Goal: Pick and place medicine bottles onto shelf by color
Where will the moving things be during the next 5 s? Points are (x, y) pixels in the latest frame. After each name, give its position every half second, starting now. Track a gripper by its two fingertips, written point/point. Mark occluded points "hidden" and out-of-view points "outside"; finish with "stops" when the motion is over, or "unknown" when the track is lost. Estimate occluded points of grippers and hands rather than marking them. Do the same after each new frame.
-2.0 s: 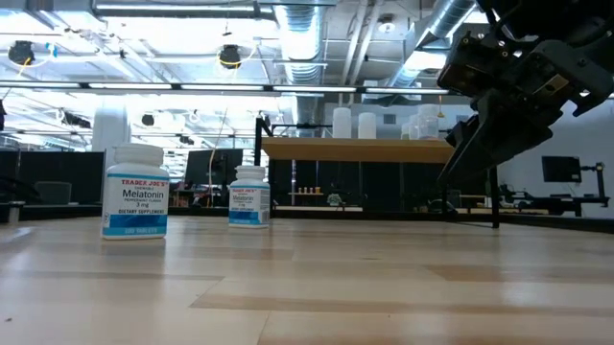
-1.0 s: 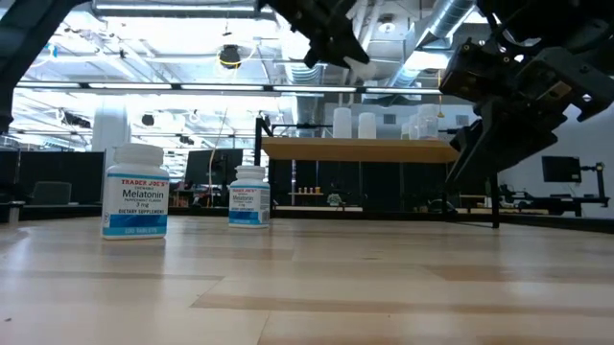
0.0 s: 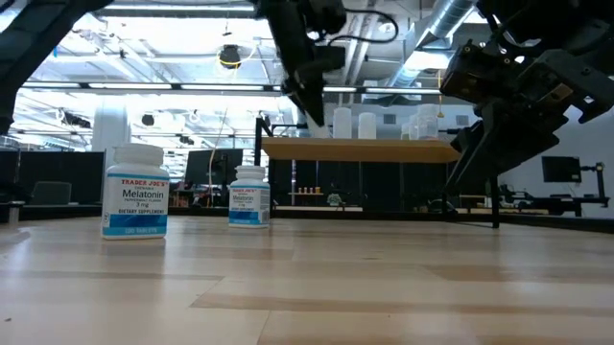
white medicine bottle: (318, 126) (337, 125) (342, 119) (346, 113) (332, 122) (322, 129) (323, 133) (324, 135) stops
white medicine bottle: (342, 126) (358, 126) (364, 125) (369, 125) stops
robot's left gripper: (317, 126)/(320, 126) (335, 120)/(338, 119) (341, 116)/(345, 116) (346, 113)/(350, 112) (335, 120)/(339, 119) (321, 130)/(326, 128) (323, 129)/(329, 127) (318, 129)/(321, 131) (313, 135)/(315, 135) stops

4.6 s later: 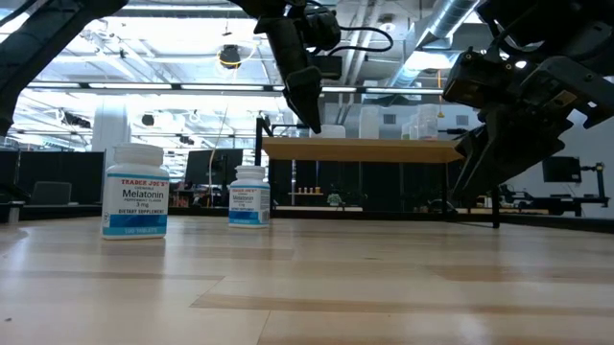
white medicine bottle: (328, 133) (329, 133) (332, 133) (332, 132) (334, 133) (337, 132) (338, 133) (338, 133) (335, 132) (310, 118) (307, 115)
robot's left gripper: (317, 134)/(318, 133) (318, 134)/(319, 131) (319, 133)/(322, 131) (321, 132)/(322, 131) (322, 140)/(323, 139) (328, 138)/(329, 137) (326, 139)/(327, 138) (328, 138)/(331, 136) (323, 137)/(325, 137) (299, 118)/(297, 120) (300, 100)/(292, 105)

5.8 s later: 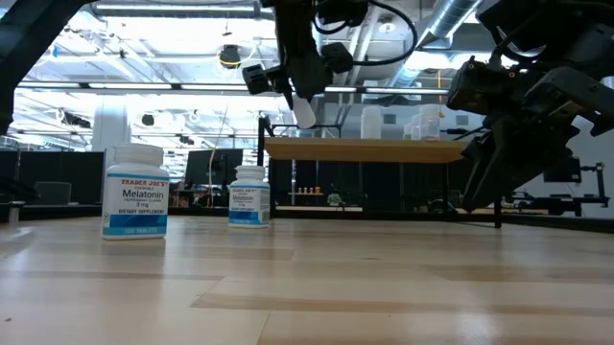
white medicine bottle: (303, 111) (308, 109) (314, 106) (314, 113) (314, 120) (314, 124) stops
robot's left gripper: (305, 103)/(294, 106) (315, 100)/(302, 103) (316, 98)/(304, 101) (314, 113)/(302, 116) (316, 117)/(304, 120) (320, 117)/(302, 122) (321, 117)/(302, 122) (322, 110)/(304, 117) (325, 87)/(308, 96) (287, 62)/(281, 74) (281, 76)/(282, 73)

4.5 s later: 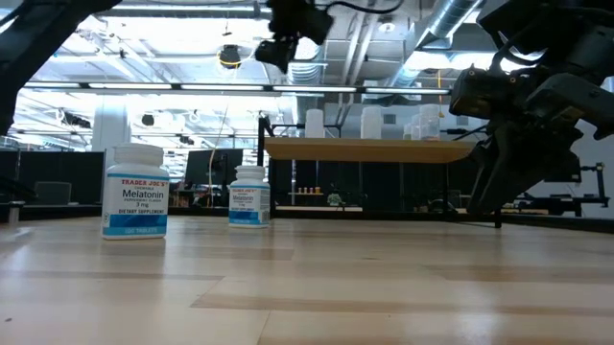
white medicine bottle: (315, 127) (315, 127) (318, 127) (321, 127) (327, 127) (336, 128) (336, 128) (348, 128) (358, 128) stops
robot's left gripper: (290, 60)/(283, 72) (280, 76)/(281, 74) (289, 108)/(292, 107) (310, 118)/(315, 119) (323, 124)/(327, 126) (324, 103)/(328, 104) (311, 124)/(316, 128) (329, 136)/(335, 141) (343, 128)/(350, 133) (327, 124)/(332, 129) (285, 109)/(286, 107)

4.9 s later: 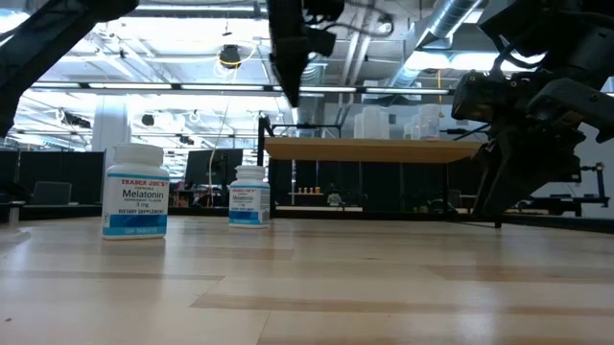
blue-labelled melatonin bottle: (249, 197) (249, 197) (249, 197) (249, 197) (238, 204) (227, 211) (220, 214) (226, 214) (240, 215) (240, 215) (260, 216)
blue-labelled melatonin bottle: (136, 193) (136, 193) (136, 193) (136, 193) (136, 193) (136, 193) (136, 193) (136, 193) (136, 193) (135, 193) (112, 192)
robot's left gripper: (293, 108)/(295, 107) (280, 57)/(281, 47) (203, 42)/(194, 27) (205, 136)/(193, 131) (255, 165)/(245, 167) (253, 184)/(242, 187) (219, 190)/(204, 191) (213, 199)/(195, 199) (238, 175)/(219, 181) (229, 194)/(212, 204) (253, 198)/(236, 204)
robot's right gripper: (487, 213)/(476, 217) (485, 219)/(475, 222) (490, 223)/(479, 226) (481, 219)/(472, 223) (477, 215)/(468, 219) (478, 216)/(469, 220) (479, 216)/(469, 220) (469, 207)/(460, 213) stops

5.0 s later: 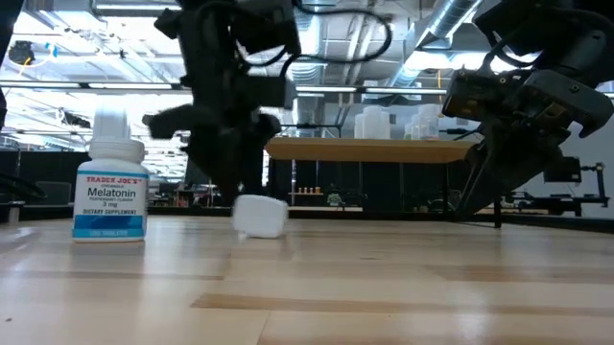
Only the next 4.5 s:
blue-labelled melatonin bottle: (260, 216) (278, 217) (278, 218) (301, 218) (320, 218) (322, 218) stops
robot's left gripper: (253, 198)/(236, 204) (271, 187)/(253, 193) (273, 186)/(246, 196) (277, 214)/(248, 225) (274, 220)/(247, 230) (279, 220)/(258, 227) (273, 222)/(253, 228) (279, 219)/(261, 226) (292, 182)/(274, 185) (281, 202)/(262, 205)
robot's right gripper: (469, 207)/(460, 213) (468, 207)/(460, 213) (469, 207)/(460, 213) (470, 208)/(461, 214) (454, 195)/(448, 203) (380, 199)/(380, 204) (345, 177)/(349, 177) (345, 193)/(349, 193) (347, 198)/(351, 198) (348, 199)/(352, 199)

